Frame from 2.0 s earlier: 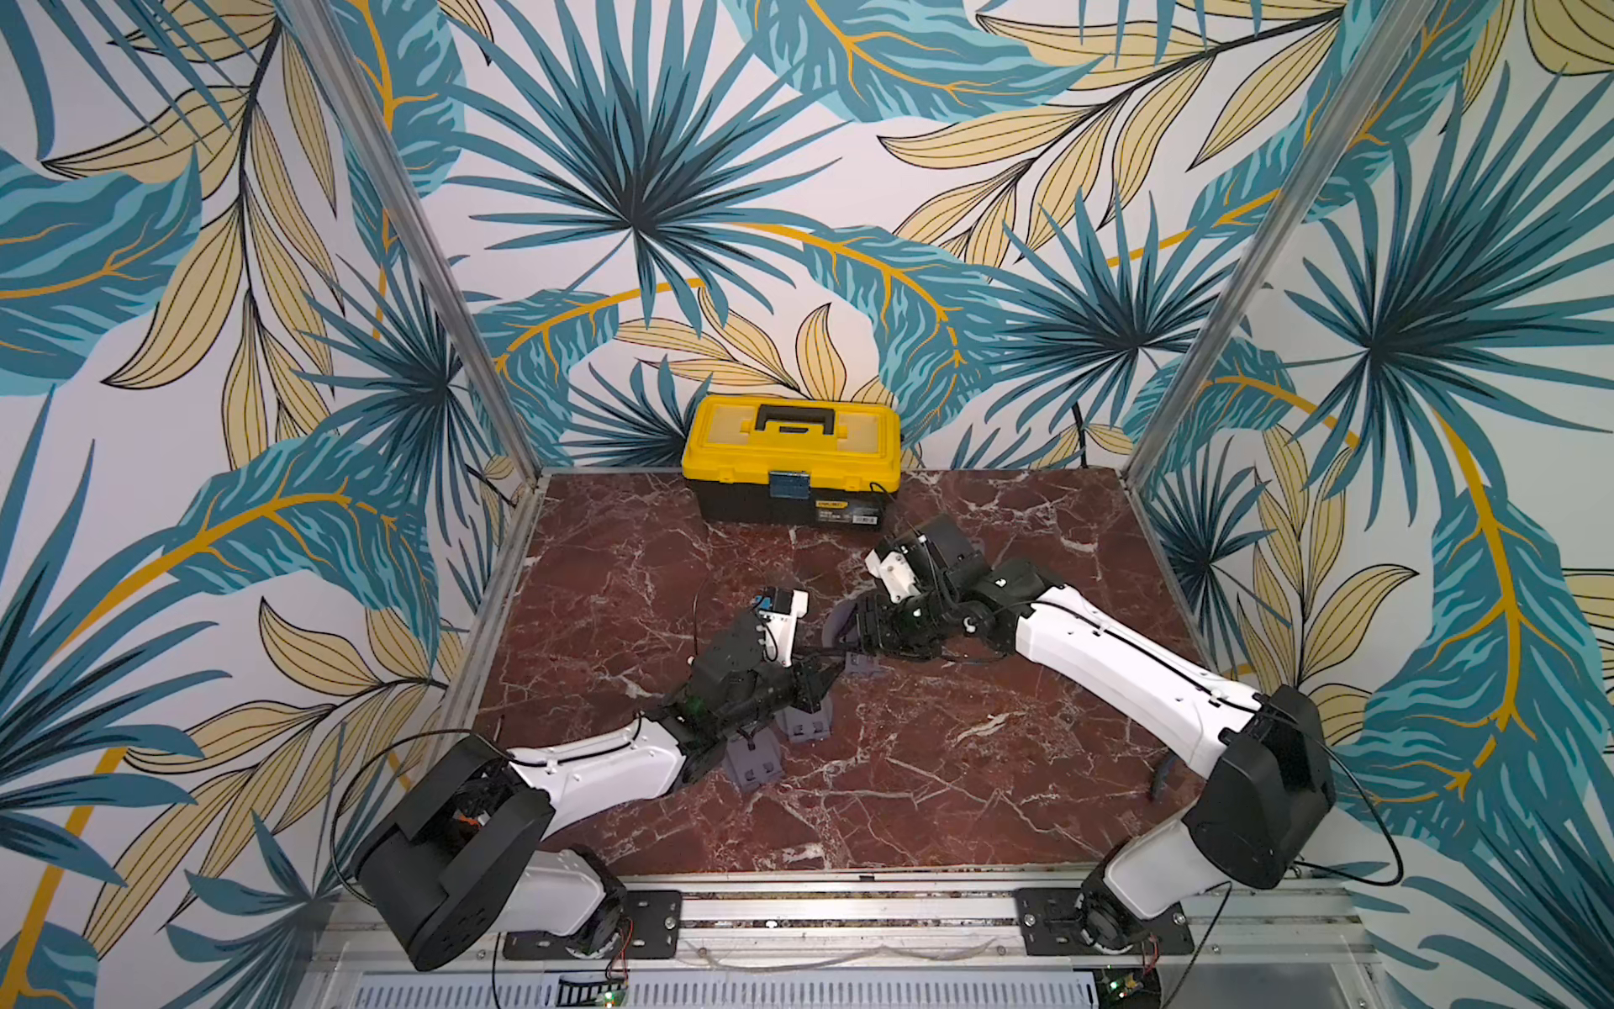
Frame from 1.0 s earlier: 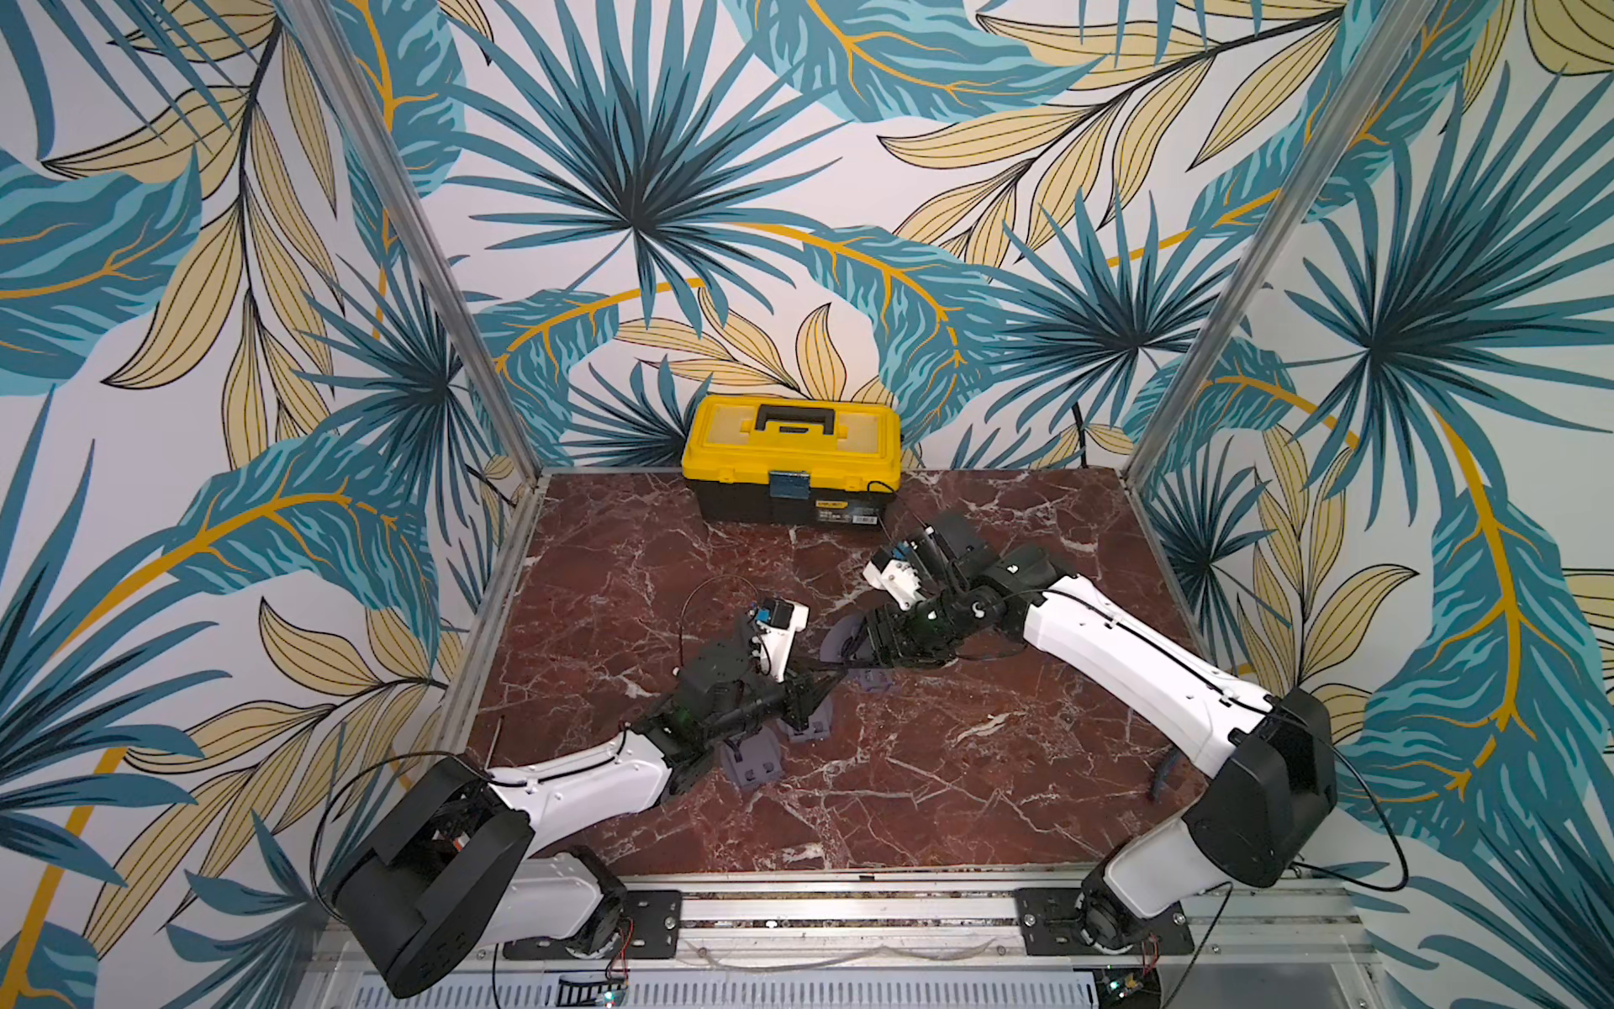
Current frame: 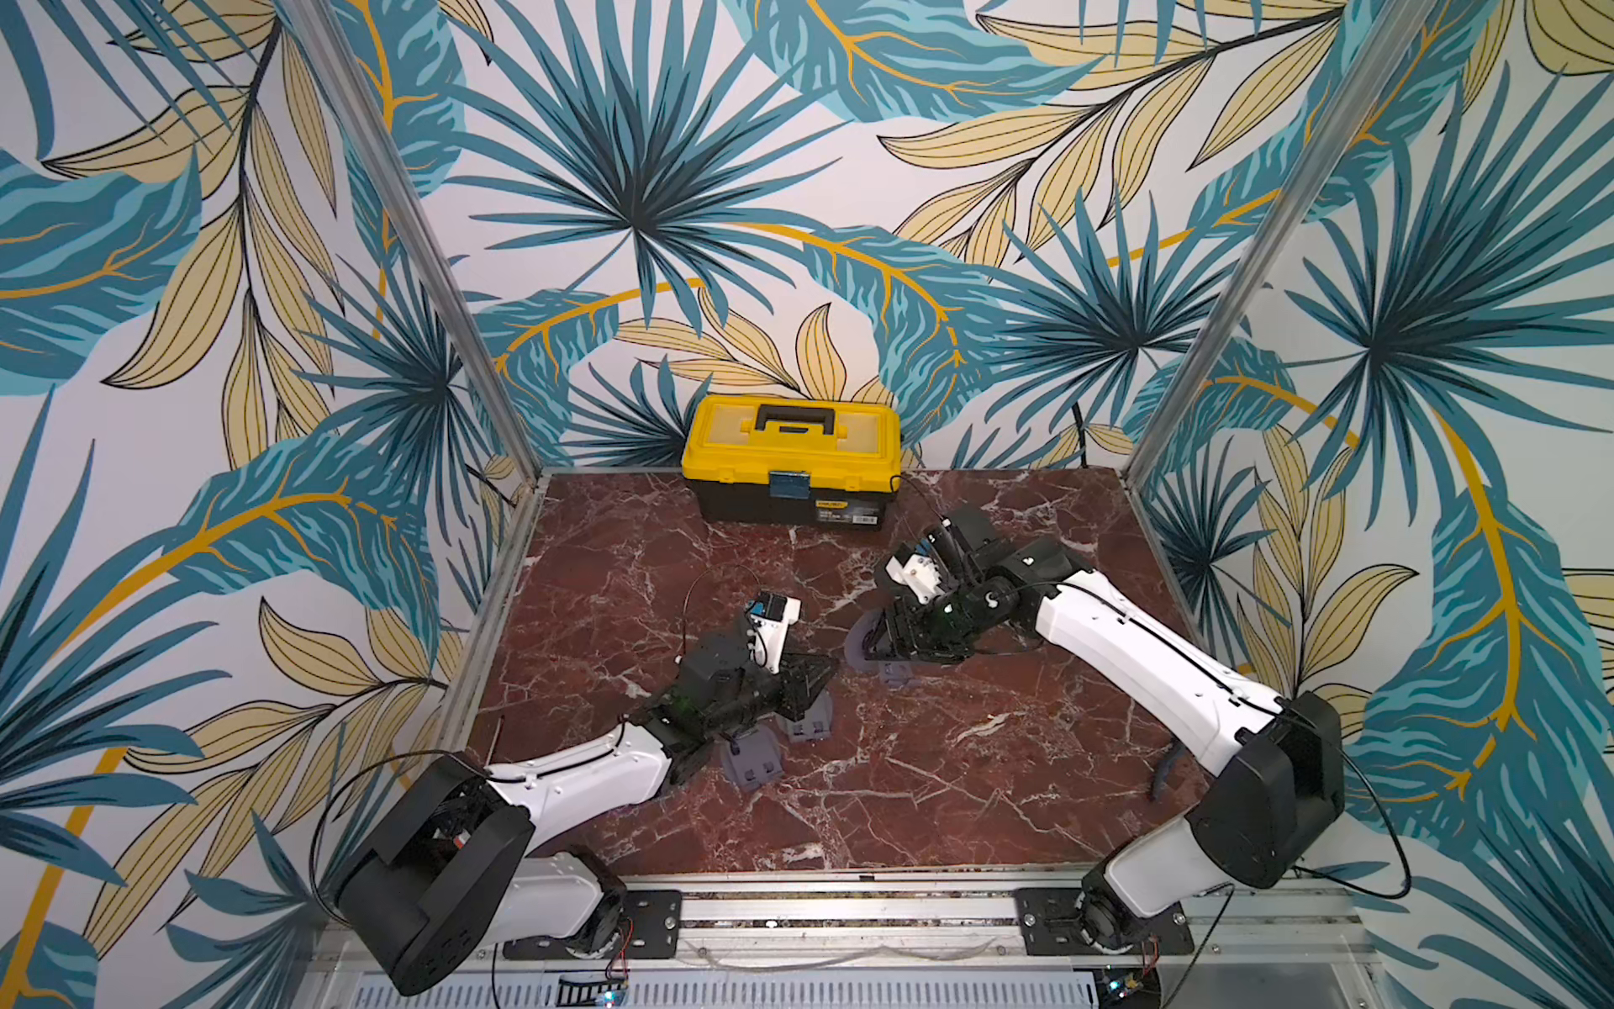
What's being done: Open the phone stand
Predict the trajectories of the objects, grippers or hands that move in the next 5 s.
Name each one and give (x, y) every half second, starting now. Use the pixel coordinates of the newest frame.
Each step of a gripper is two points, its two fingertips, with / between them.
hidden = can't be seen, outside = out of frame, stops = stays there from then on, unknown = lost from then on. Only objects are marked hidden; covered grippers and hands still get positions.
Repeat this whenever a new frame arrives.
robot's left gripper: (831, 662)/(839, 665) (838, 660)/(855, 667) (832, 660)/(853, 669) (853, 652)/(872, 662) (865, 644)/(880, 652) (868, 638)/(876, 642) stops
robot's right gripper: (867, 656)/(898, 659) (869, 660)/(901, 663) (870, 652)/(902, 655) (867, 646)/(899, 650) (864, 648)/(896, 651) (863, 646)/(894, 650) (860, 643)/(892, 648) (855, 617)/(899, 624) (862, 604)/(901, 611) stops

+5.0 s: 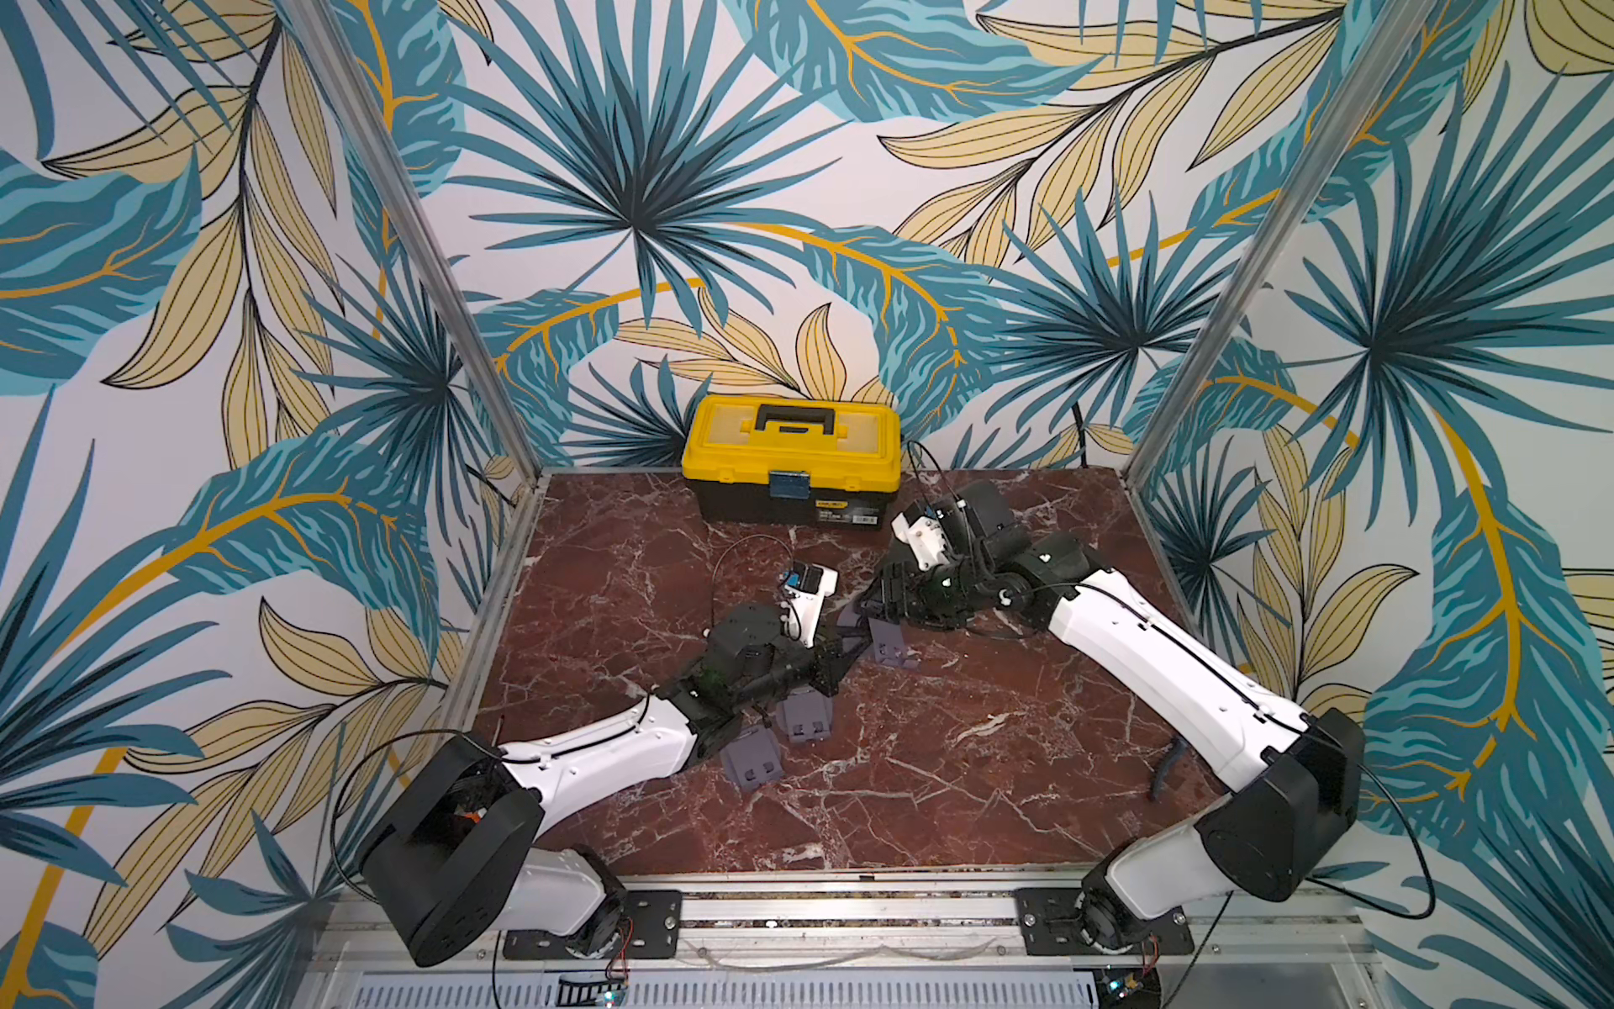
purple-grey folding phone stand: (868, 628) (873, 623) (878, 613) (876, 610) (874, 606) (871, 602) (863, 599) (860, 595) (856, 591) (852, 585) (855, 578)
robot's left gripper: (870, 632)/(873, 634) (874, 625)/(876, 626) (875, 617)/(878, 617) (882, 613)/(885, 613) (878, 612)/(880, 611) (876, 611)/(878, 609) (841, 607)/(843, 605) (842, 610)/(844, 608) (849, 603)/(851, 602) (858, 590)/(860, 588) (863, 582)/(865, 581)
robot's right gripper: (858, 608)/(889, 614) (866, 595)/(898, 602) (872, 580)/(906, 587) (886, 577)/(924, 583) (883, 579)/(923, 584) (882, 579)/(922, 585) (878, 581)/(932, 586) (881, 575)/(941, 575) (898, 573)/(958, 571) (856, 582)/(914, 581) (852, 583)/(908, 584)

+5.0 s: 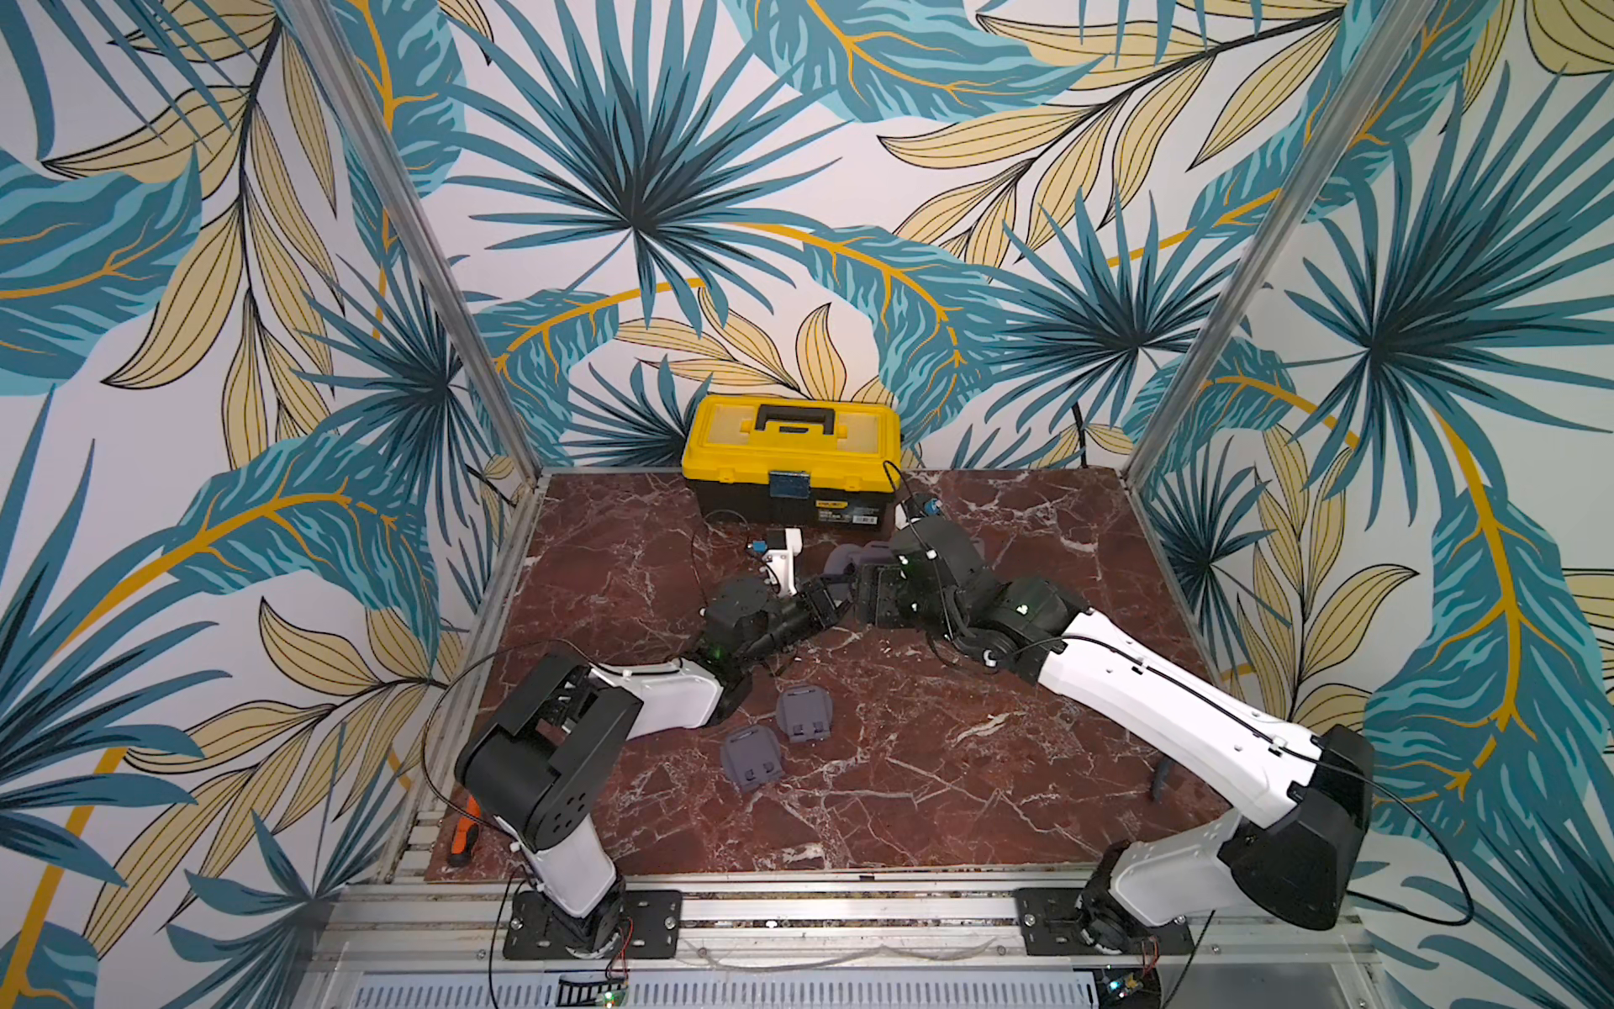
robot's left gripper: (863, 582)/(865, 581) (864, 582)/(866, 581) (864, 580)/(866, 579) (861, 580)/(863, 579) (860, 579)/(862, 578) (859, 582)/(860, 581) (828, 622)/(837, 616) (787, 630)/(798, 624) (763, 634)/(776, 628) stops
robot's right gripper: (852, 583)/(908, 584) (843, 577)/(893, 577) (850, 576)/(888, 576) (846, 575)/(885, 575) (842, 574)/(885, 574) (843, 575)/(882, 575) (831, 575)/(870, 574) (820, 574)/(858, 572) (838, 571)/(874, 570) stops

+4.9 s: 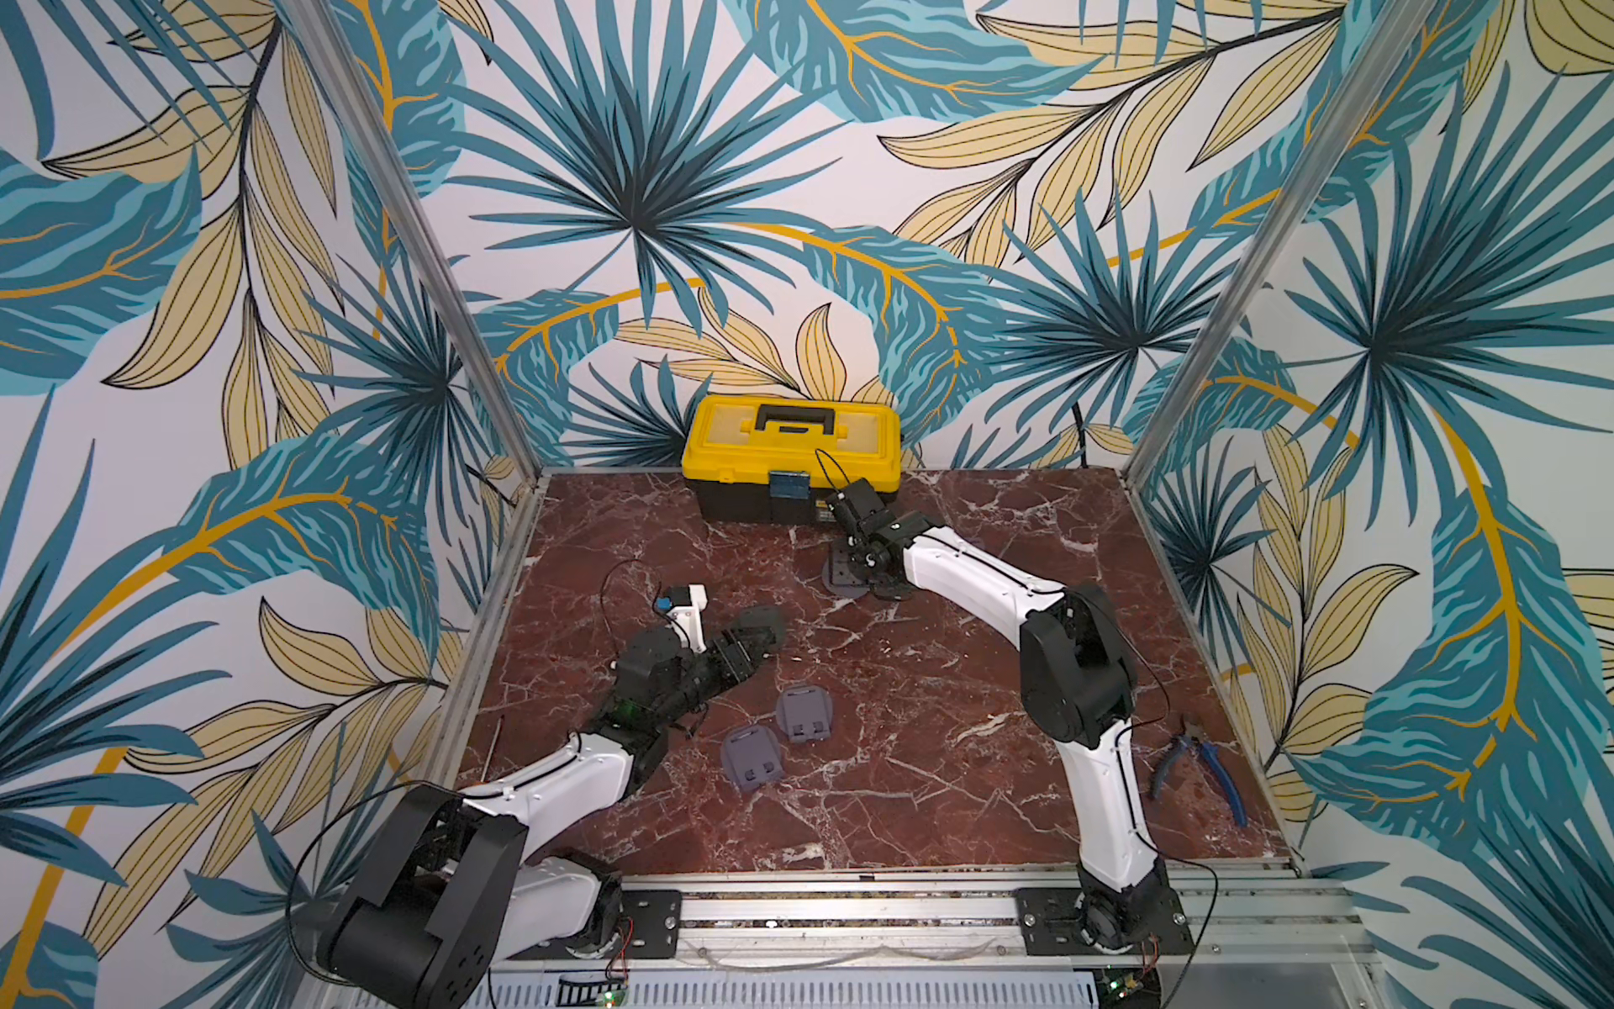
robot's left gripper: (759, 639)/(771, 632) (758, 641)/(771, 634) (757, 641)/(770, 634) (756, 641)/(769, 633) (756, 641)/(769, 633) (748, 633)/(761, 625) (735, 628)/(748, 621) (714, 635)/(728, 627) (683, 674)/(698, 663) (675, 696)/(688, 683) (676, 700)/(689, 687)
robot's right gripper: (836, 569)/(870, 569) (833, 570)/(866, 570) (832, 570)/(864, 570) (829, 570)/(868, 570) (824, 569)/(868, 571) (858, 514)/(907, 519) (918, 573)/(972, 575) (901, 635)/(954, 636) (840, 682)/(893, 679) (800, 707)/(851, 701) (778, 717)/(827, 710)

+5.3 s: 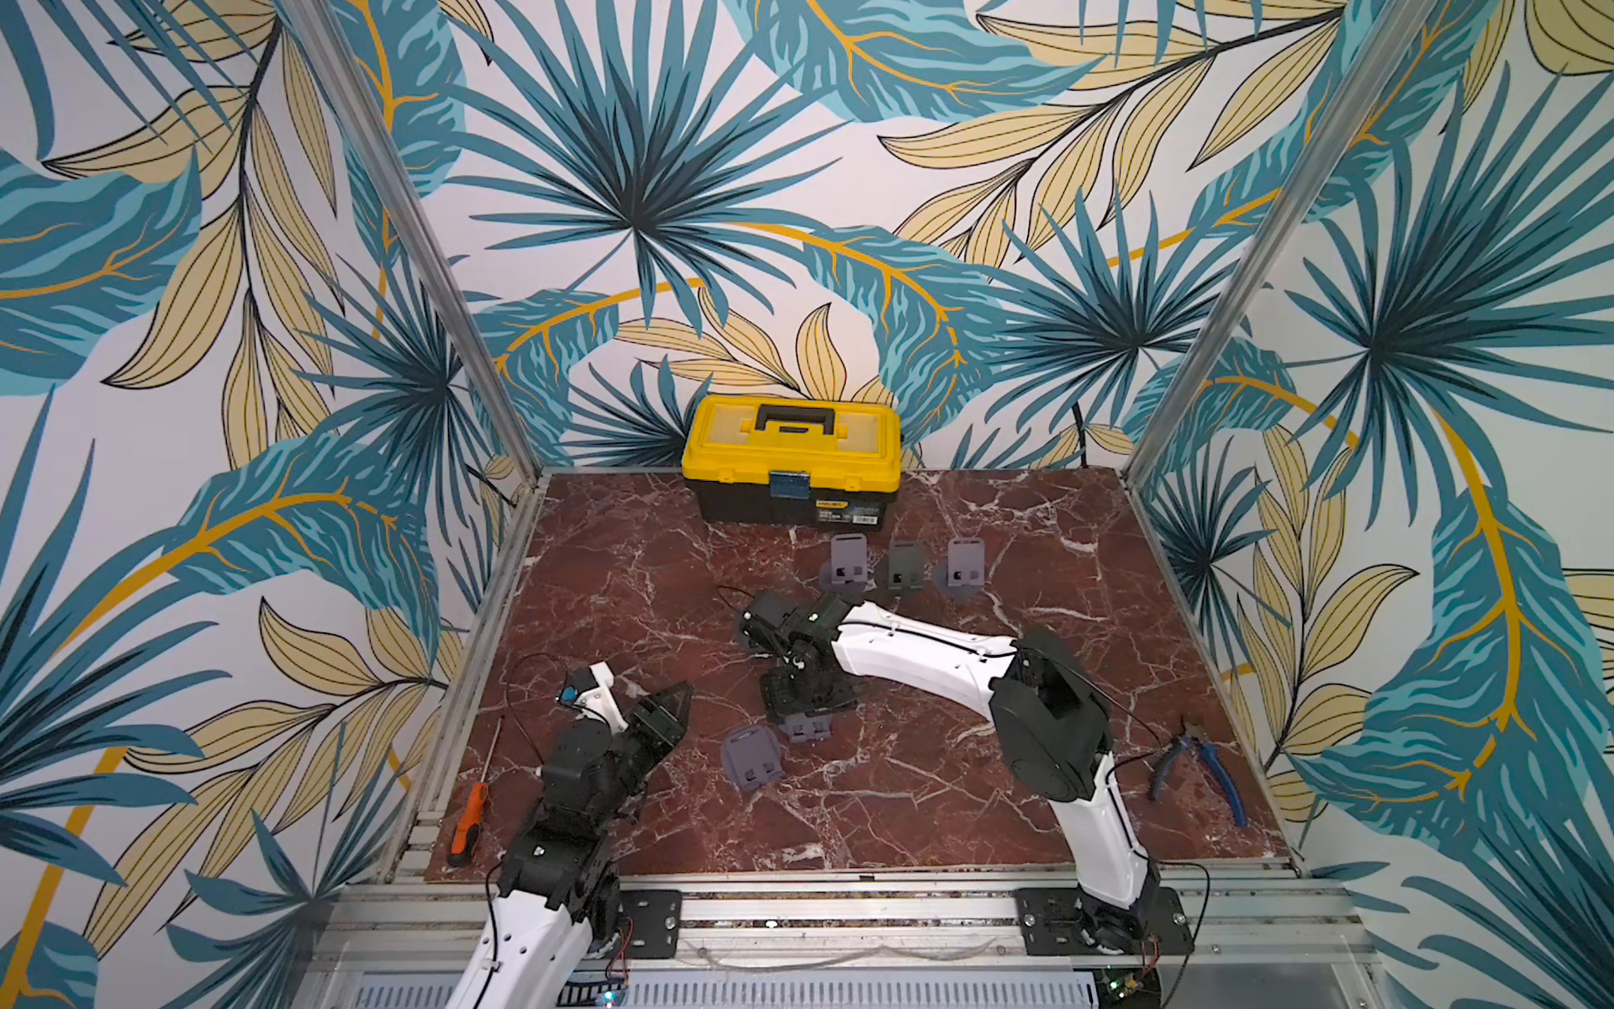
purple-grey folding phone stand: (804, 714) (804, 714) (805, 714) (811, 712) (823, 698) (844, 679) (863, 679) (863, 676) (863, 668) (856, 663) (852, 660)
robot's left gripper: (676, 700)/(689, 687) (676, 700)/(689, 687) (675, 700)/(688, 686) (676, 702)/(689, 689) (690, 707)/(704, 693) (754, 673)/(774, 663) (796, 642)/(817, 634) (815, 644)/(834, 638) (817, 650)/(830, 645) (824, 648)/(834, 645) (832, 644)/(832, 644)
robot's right gripper: (777, 718)/(826, 708) (780, 723)/(826, 712) (786, 726)/(828, 715) (790, 725)/(826, 715) (799, 711)/(836, 703) (824, 679)/(862, 674) (836, 686)/(875, 682) (836, 683)/(874, 679) (836, 675)/(874, 670) stops

